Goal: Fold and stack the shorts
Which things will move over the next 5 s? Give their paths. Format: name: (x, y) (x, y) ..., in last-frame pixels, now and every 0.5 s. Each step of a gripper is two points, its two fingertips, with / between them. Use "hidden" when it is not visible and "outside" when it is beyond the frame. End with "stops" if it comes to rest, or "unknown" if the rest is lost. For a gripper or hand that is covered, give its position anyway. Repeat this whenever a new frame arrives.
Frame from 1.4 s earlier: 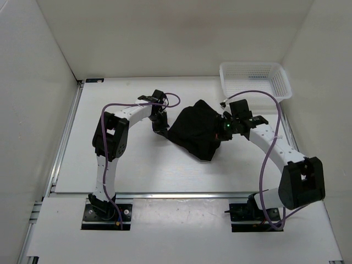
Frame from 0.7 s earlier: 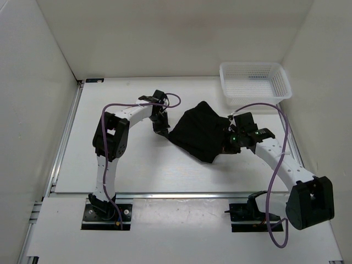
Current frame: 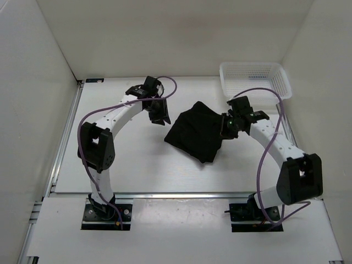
black shorts: (197, 132) (197, 132) (200, 132) (206, 133) (206, 133) (201, 130) (180, 120) (170, 117) (175, 121) (187, 130) (186, 130)
robot's left gripper: (165, 124)/(170, 123) (169, 132)/(172, 131) (170, 134)/(171, 134) (172, 133)/(173, 133) (178, 124)/(178, 124) (175, 145)/(175, 145) (159, 145)/(159, 145) (139, 117)/(139, 117) (138, 120)/(138, 120) (169, 125)/(169, 125) (170, 121)/(170, 121)
robot's right gripper: (216, 137)/(218, 138) (204, 119)/(213, 122) (215, 120)/(215, 120) (223, 123)/(227, 124) (210, 125)/(210, 125) (229, 143)/(231, 143) (196, 123)/(198, 123) (176, 115)/(179, 115) (188, 141)/(188, 141) (198, 130)/(200, 130) (212, 139)/(212, 139)

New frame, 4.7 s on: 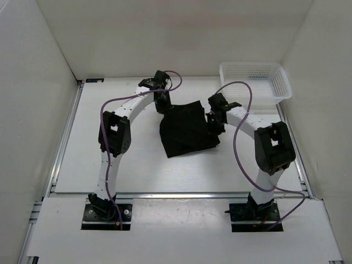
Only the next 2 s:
robot's left gripper: (171, 115)/(171, 115) (165, 111)/(165, 111) (159, 113)/(159, 113) (147, 107)/(160, 104) (114, 109)/(132, 103)
robot's right gripper: (209, 136)/(210, 136) (209, 124)/(209, 124) (191, 113)/(192, 113) (193, 96)/(209, 98) (239, 112)/(257, 118)

